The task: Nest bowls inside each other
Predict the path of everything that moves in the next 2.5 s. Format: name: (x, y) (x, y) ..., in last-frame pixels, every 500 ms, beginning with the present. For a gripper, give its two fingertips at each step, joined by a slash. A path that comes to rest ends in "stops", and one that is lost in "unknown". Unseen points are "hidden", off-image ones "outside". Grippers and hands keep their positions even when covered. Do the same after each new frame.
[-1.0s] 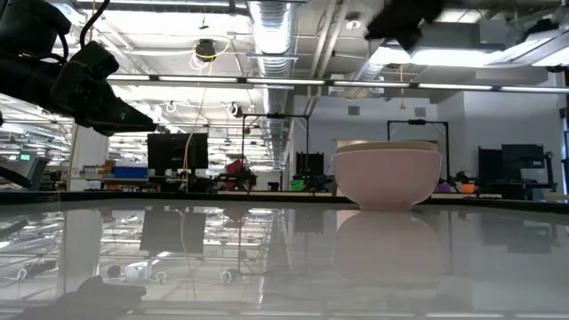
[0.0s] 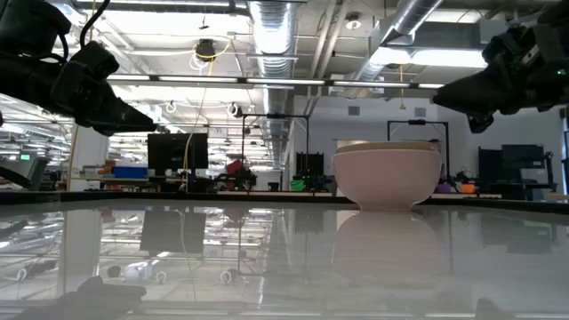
right gripper: (433, 100)/(437, 92) (436, 119)/(440, 110) stops

